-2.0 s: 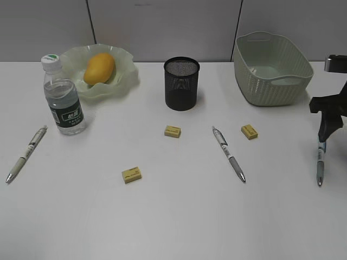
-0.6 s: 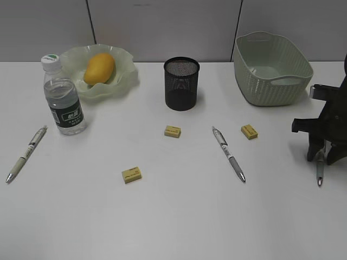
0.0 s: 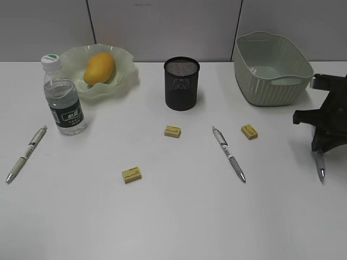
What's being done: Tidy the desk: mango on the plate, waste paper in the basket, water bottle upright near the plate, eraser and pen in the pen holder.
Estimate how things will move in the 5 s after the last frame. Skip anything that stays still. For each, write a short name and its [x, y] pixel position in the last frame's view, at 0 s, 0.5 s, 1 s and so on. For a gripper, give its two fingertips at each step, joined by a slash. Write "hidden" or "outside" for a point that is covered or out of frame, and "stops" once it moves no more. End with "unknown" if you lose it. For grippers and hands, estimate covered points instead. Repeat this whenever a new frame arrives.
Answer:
blue and white pen: [318, 151] [297, 67] [261, 3] [191, 4] [185, 29] [182, 63] [179, 76] stops
robot's right gripper: [317, 150]/[323, 151] [326, 65]/[333, 67] outside outside [181, 34]/[186, 33] [180, 58]/[185, 57] [173, 55]/[194, 51] [186, 65]/[208, 61] [235, 109]/[258, 100] [269, 104]/[297, 94] [344, 153]/outside

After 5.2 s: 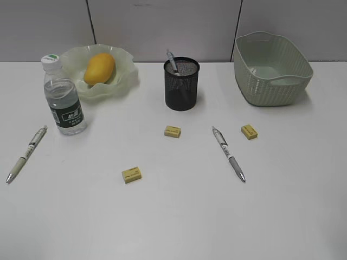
beige and white pen: [27, 154] [27, 154] [27, 154] [27, 154] [27, 154] [27, 154] [27, 154] [27, 154] [23, 154] [16, 155] [1, 71]
robot's left gripper: outside outside outside outside outside outside/[21, 143] [9, 137]/[33, 137] [18, 148]/[38, 148] [23, 149]/[31, 150] [16, 153]/[22, 153] outside

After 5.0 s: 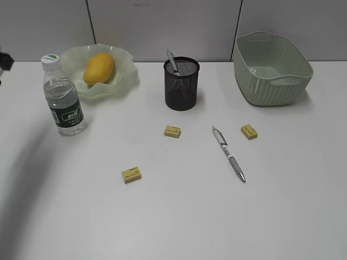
beige and white pen: [1, 71] [5, 3] hidden hidden [173, 29] [175, 44] [178, 71] [178, 76] stops
robot's left gripper: outside outside outside outside [171, 19]/[175, 18] [173, 40]/[178, 40] [171, 42]/[187, 41] [165, 30]/[182, 33] [113, 70]/[132, 76] [70, 106]/[84, 114] outside/[12, 184]

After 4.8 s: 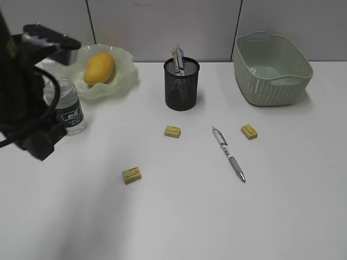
grey and white pen: [229, 154] [229, 154] [229, 154] [229, 154] [229, 154] [228, 155] [214, 107] [193, 35] [181, 24] [178, 43] [179, 65]
robot's left gripper: [32, 140]/[46, 149] outside outside stops
robot's right gripper: outside [346, 214]/outside [281, 170]/[308, 159] [236, 147]/[259, 138] [219, 150]/[238, 142] [221, 156]/[230, 153] [215, 128]/[220, 126] [187, 21]/[192, 21] [177, 23]/[182, 22] [176, 44]/[180, 43] [173, 50]/[184, 48]

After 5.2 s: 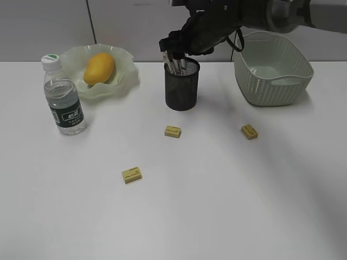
robot's left gripper: outside outside outside outside outside outside outside outside/[13, 162] [79, 129]/[99, 147] [107, 149]/[123, 167] [116, 161]/[131, 179]
robot's right gripper: [170, 55]/[188, 52] [181, 63]/[201, 58] [206, 92]/[226, 85] [233, 95]/[257, 87] [306, 145]/[334, 132] outside outside outside stops

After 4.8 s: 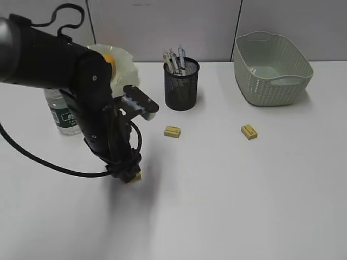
yellow eraser: [131, 175] hidden [132, 175] hidden hidden [167, 99] [177, 27] hidden hidden hidden hidden
robot's left gripper: [113, 158]/[129, 176] [117, 167]/[131, 185] [124, 162]/[137, 178] [130, 168]/[138, 178] [123, 168]/[130, 177] [154, 90]/[162, 97] [179, 19]/[189, 23] [178, 47]/[188, 51] [174, 38]/[193, 45] [139, 44]/[157, 51] [90, 57]/[106, 66]

